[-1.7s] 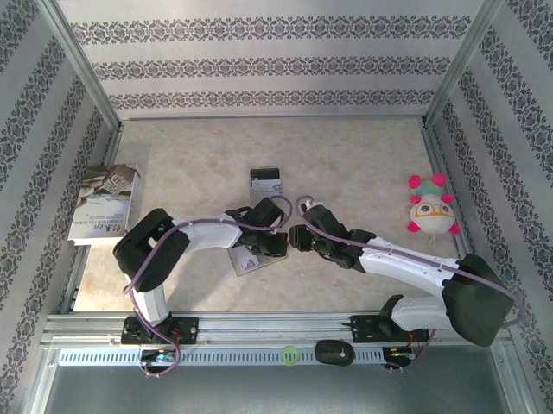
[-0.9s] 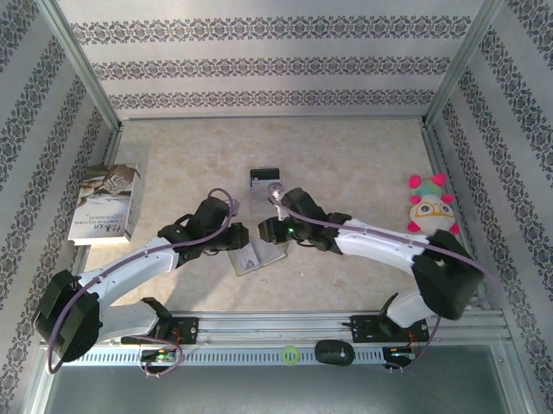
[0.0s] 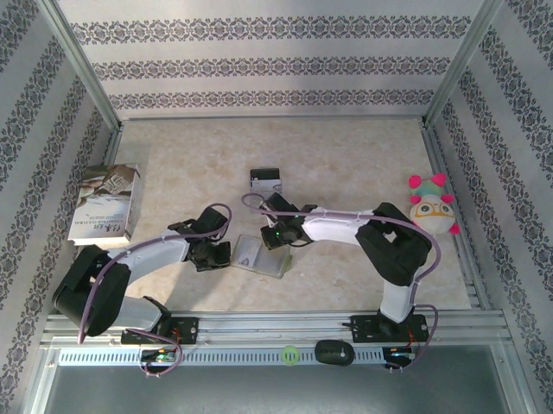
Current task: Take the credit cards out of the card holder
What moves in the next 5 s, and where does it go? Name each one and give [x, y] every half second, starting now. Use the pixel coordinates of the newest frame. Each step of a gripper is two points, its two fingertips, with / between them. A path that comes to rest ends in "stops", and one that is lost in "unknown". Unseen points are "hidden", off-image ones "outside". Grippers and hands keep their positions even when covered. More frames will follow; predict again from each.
green card holder with clear sleeves: [261, 256] [261, 257] [260, 258] [259, 258] [258, 258] [260, 256] [261, 253] [262, 250] [263, 247] [266, 247] [267, 247]
robot's left gripper: [226, 265]/[227, 265] [228, 261]/[233, 260] [217, 239]/[228, 236] [209, 240]/[231, 234] [208, 238]/[231, 232] [209, 237]/[231, 231] [197, 232]/[224, 225] [196, 233]/[223, 225] [201, 234]/[226, 227] [231, 241]/[236, 240] [239, 246]/[253, 247]
robot's right gripper: [267, 240]/[271, 239] [263, 238]/[275, 233] [241, 278]/[246, 274] [250, 282]/[254, 278] [262, 270]/[265, 268] [256, 268]/[266, 260] [259, 276]/[260, 275] [266, 270]/[267, 270] [276, 261]/[279, 259] [265, 243]/[271, 241] [262, 234]/[269, 233]

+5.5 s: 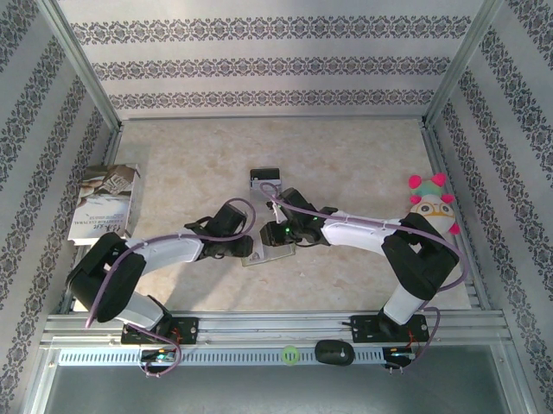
white patterned credit card: [255, 248] [257, 246] [258, 245] [259, 245] [267, 243] [274, 241] [271, 245] [268, 248] stops
robot's right gripper: [263, 238]/[268, 237] [264, 242]/[268, 242] [265, 242]/[270, 243] [266, 244]/[266, 244] [272, 242]/[272, 242] [283, 240]/[284, 240] [280, 238]/[281, 238] [271, 243]/[277, 242] [272, 240]/[281, 238] [266, 246]/[274, 243] [269, 248]/[278, 245]

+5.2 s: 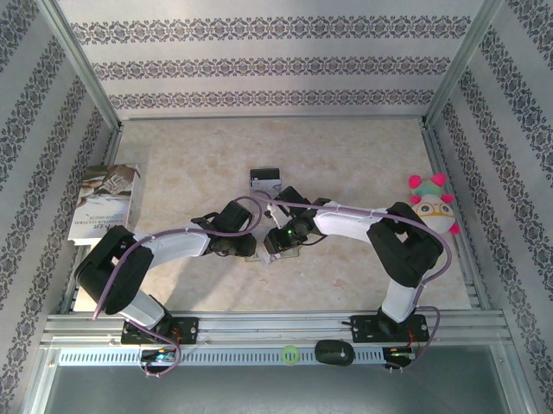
white patterned credit card: [266, 251] [267, 251] [273, 248] [273, 213] [268, 188] stops
robot's left gripper: [246, 248]/[252, 249] [246, 248]/[252, 249] [245, 248]/[255, 249] [229, 223]/[253, 225] [211, 222]/[238, 218] [206, 224]/[233, 218] [205, 225]/[233, 219] [205, 224]/[232, 218] [206, 226]/[233, 219] [205, 222]/[231, 215] [195, 232]/[218, 222]
robot's right gripper: [269, 250]/[278, 246] [265, 249]/[269, 248] [276, 247]/[278, 246] [277, 220]/[277, 220] [267, 176]/[268, 176] [267, 176]/[267, 176] [268, 181]/[268, 181] [269, 183]/[269, 182] [266, 180]/[267, 172] [257, 157]/[266, 149] [249, 246]/[258, 238]

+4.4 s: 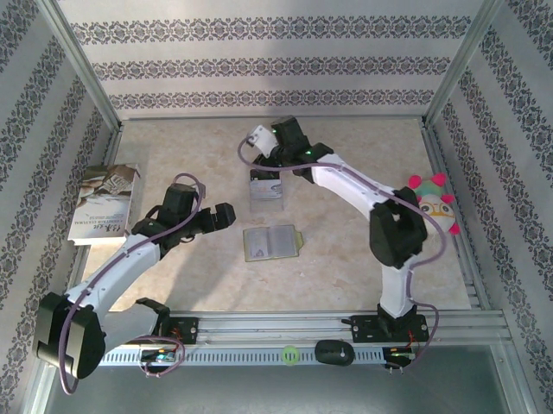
robot's left gripper: [205, 221]/[231, 214] [197, 229]/[221, 220] [195, 237]/[218, 226] [195, 237]/[218, 227] [201, 239]/[220, 230] [222, 243]/[234, 239] [246, 240]/[248, 240] [253, 244]/[253, 244] [255, 244]/[255, 244] [262, 238]/[262, 238] [293, 246]/[293, 246]
robot's right gripper: [257, 161]/[264, 152] [252, 231]/[262, 225] [253, 256]/[262, 247] [250, 254]/[258, 245] [252, 249]/[252, 248] [255, 241]/[255, 240] [262, 247]/[262, 247] [267, 242]/[267, 242] [280, 233]/[289, 232] [265, 227]/[271, 226] [301, 219]/[308, 220]

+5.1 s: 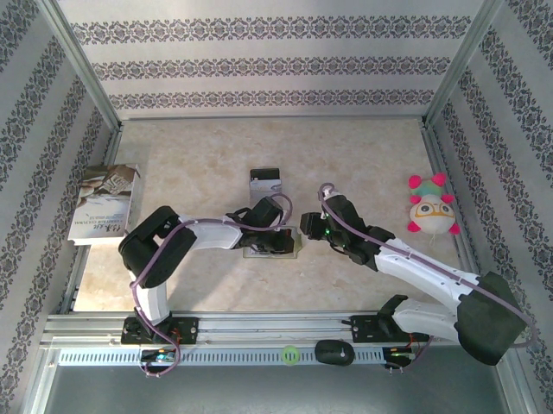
robot's left gripper: [293, 250]/[293, 250] [277, 224]/[281, 224] [247, 234]/[252, 233] [249, 235]/[254, 235] [251, 239]/[252, 239] stops
robot's right gripper: [302, 220]/[309, 220] [289, 222]/[294, 222] [273, 246]/[275, 246] [271, 242]/[277, 241] [264, 237]/[268, 237] [268, 238]/[271, 238] [268, 242]/[271, 242] [269, 242]/[269, 242] [277, 240]/[277, 240] [271, 239]/[275, 239] [270, 241]/[274, 241]

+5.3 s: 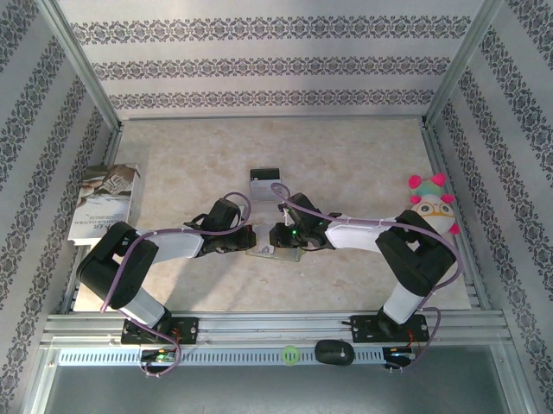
white patterned credit card: [265, 241] [266, 241] [266, 241] [266, 241] [269, 241] [274, 240] [279, 240] [277, 242] [276, 237] [271, 210] [266, 183]
robot's left gripper: [255, 242]/[255, 242] [255, 242]/[255, 242] [255, 242]/[255, 242] [256, 242]/[256, 242] [256, 243]/[256, 243] [256, 244]/[256, 244] [254, 249]/[255, 249] [252, 249]/[255, 248] [247, 246]/[256, 244] [231, 222]/[254, 217] [216, 225]/[239, 217]
robot's right gripper: [271, 240]/[275, 240] [276, 238]/[279, 238] [274, 241]/[277, 241] [272, 241]/[274, 241] [279, 241]/[280, 241] [290, 238]/[290, 238] [282, 238]/[282, 238] [275, 241]/[279, 241] [281, 233]/[281, 233] [270, 195]/[270, 195] [273, 182]/[273, 182]

